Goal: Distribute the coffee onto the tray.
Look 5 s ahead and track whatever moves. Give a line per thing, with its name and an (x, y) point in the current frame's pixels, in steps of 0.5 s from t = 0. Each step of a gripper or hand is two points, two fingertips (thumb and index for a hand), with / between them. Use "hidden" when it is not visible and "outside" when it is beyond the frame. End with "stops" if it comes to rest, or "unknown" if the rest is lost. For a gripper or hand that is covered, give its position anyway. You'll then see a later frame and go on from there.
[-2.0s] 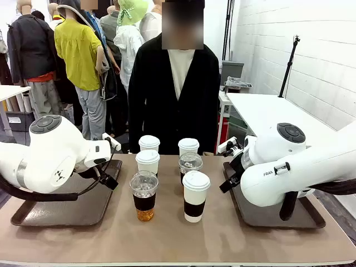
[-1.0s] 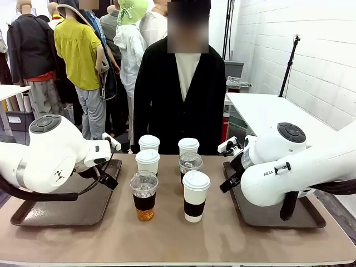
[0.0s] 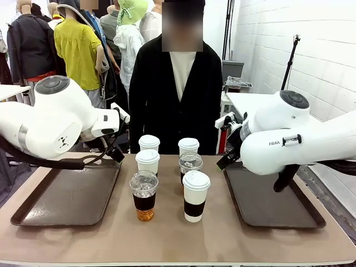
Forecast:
white lidded paper cup: (150, 155) (150, 155) (150, 155) (150, 155) (150, 155) (150, 155) (150, 155) (150, 155) (149, 154) (135, 152) (82, 149)
hand on the left: outside outside outside outside outside outside outside outside (160, 130)/(142, 133) (145, 134)/(128, 140) (99, 133)/(78, 134)
robot's left gripper: (124, 164)/(108, 151) (129, 147)/(111, 133) (131, 144)/(113, 132) (122, 138)/(109, 127) (117, 133)/(105, 123) stops
robot's right gripper: (236, 157)/(219, 168) (231, 143)/(215, 154) (229, 136)/(213, 147) (233, 130)/(218, 140) (239, 127)/(227, 138) stops

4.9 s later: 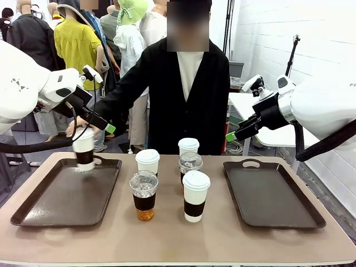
white lidded paper cup: (83, 149) (76, 151) (70, 153) stops
white lidded paper cup: (195, 196) (195, 196) (195, 196) (195, 196) (195, 196) (195, 196) (195, 196) (195, 196) (198, 190) (200, 161) (181, 120)
hand on the left: (96, 134)/(73, 136) (111, 127)/(95, 124) (132, 119)/(122, 114) (161, 128)/(156, 135) (151, 150)/(146, 153) (141, 150)/(138, 155) (141, 150)/(138, 155) (142, 150)/(139, 155) (142, 150)/(139, 155) (148, 136)/(141, 141) (163, 106)/(161, 117)
hand on the right: outside outside outside outside (225, 133)/(231, 138) (219, 105)/(227, 108) (185, 165)/(194, 184) (187, 170)/(196, 191) (191, 162)/(199, 183) (193, 132)/(199, 147) (178, 94)/(176, 103)
robot's right gripper: (240, 127)/(228, 137) (243, 122)/(234, 132) (244, 122)/(241, 133) (249, 133)/(247, 144) (251, 152)/(250, 162) (252, 154)/(251, 164) (249, 155)/(248, 165) (233, 159)/(232, 170) (230, 160)/(229, 171) (250, 158)/(249, 169) (252, 158)/(251, 169)

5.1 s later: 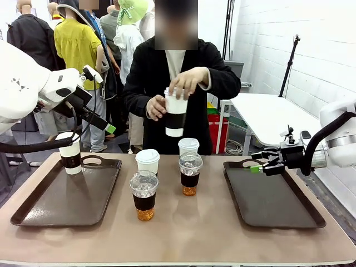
white lidded paper cup: (176, 112) (146, 116) (94, 147) (70, 163) (64, 166) (58, 170) stops
hand on the left: (167, 100)/(166, 112) (142, 106)/(141, 117) (101, 143)/(89, 147) (90, 155)/(74, 157) (101, 152)/(85, 155) (112, 149)/(96, 152) (138, 149)/(128, 152) (161, 150)/(155, 151) (165, 147)/(163, 151) (168, 143)/(165, 148) (173, 142)/(169, 148)
hand on the right: (175, 86)/(170, 94) (163, 90)/(156, 90) (179, 117)/(177, 123) (189, 132)/(189, 139) (195, 138)/(196, 145) (201, 145)/(202, 151) outside outside (211, 155)/(214, 158) (209, 154)/(212, 158) outside
robot's right gripper: (252, 158)/(251, 169) (252, 158)/(251, 169) (250, 159)/(249, 170) (243, 160)/(243, 171) (234, 162)/(236, 174) (222, 167)/(224, 179) (214, 166)/(216, 178) (214, 166)/(216, 178) (211, 169)/(213, 181) (204, 170)/(205, 181) (197, 170)/(200, 181)

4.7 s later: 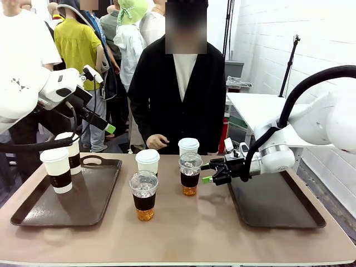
white lidded paper cup: (189, 157) (188, 156) (187, 154) (186, 153) (146, 137) (106, 148) (92, 159) (88, 165) stops
clear iced coffee cup: (190, 174) (190, 174) (190, 174) (190, 174) (190, 174) (190, 174) (200, 167) (222, 160) (242, 162) (246, 165) (247, 167)
hand on the left: (169, 141)/(166, 146) (176, 142)/(172, 149) (184, 144)/(177, 151) (192, 145)/(183, 153) (153, 128)/(142, 139) (116, 144)/(97, 147) (103, 156)/(82, 157) (101, 162)/(77, 162) (139, 144)/(126, 149) (152, 143)/(145, 148) (152, 148)/(147, 151)
robot's right gripper: (201, 169)/(202, 181) (196, 170)/(198, 181) (189, 172)/(192, 183) (185, 173)/(188, 183) (184, 174)/(186, 183) (184, 174)/(186, 183) (187, 173)/(190, 180) (217, 159)/(220, 165) (237, 162)/(240, 169) (240, 166)/(243, 173) (240, 167)/(243, 174)

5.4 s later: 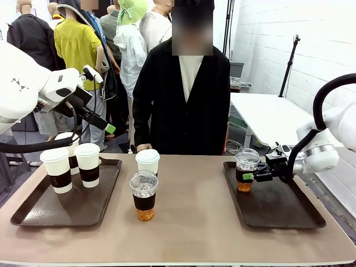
white lidded paper cup: (148, 171) (148, 171) (148, 171) (148, 171) (148, 171) (148, 171) (148, 171) (148, 159) (147, 147) (120, 140) (102, 145)
hand on the left: (152, 149)/(146, 152) (152, 147)/(147, 150) (153, 145)/(148, 147) (153, 143)/(148, 146) (151, 146)/(142, 149) (151, 151)/(131, 165) (160, 162)/(136, 168) (158, 151)/(139, 157) (156, 139)/(142, 146) (130, 134)/(113, 138) (113, 140)/(92, 139)
robot's right gripper: (239, 171)/(243, 177) (240, 169)/(244, 175) (242, 169)/(247, 176) (244, 170)/(249, 176) (255, 172)/(259, 178) (260, 175)/(264, 181) (259, 174)/(264, 181) (260, 179)/(265, 185) (252, 184)/(257, 193) (228, 188)/(233, 199) (203, 188)/(206, 200)

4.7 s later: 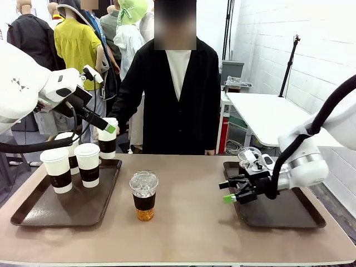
white lidded paper cup: (107, 138) (98, 150) (98, 151) stops
hand on the left: (118, 133)/(97, 135) (110, 145)/(88, 142) (128, 144)/(112, 143) (144, 145)/(134, 146) (149, 153)/(143, 156) outside outside outside outside (135, 153)/(132, 157) outside
robot's right gripper: (218, 188)/(223, 199) (196, 186)/(198, 198) (190, 184)/(193, 195) (190, 184)/(193, 195) (182, 183)/(183, 195) (170, 188)/(170, 203) (161, 191)/(161, 207) (157, 189)/(157, 205) (152, 189)/(152, 204) (146, 192)/(146, 206) (139, 194)/(140, 208)

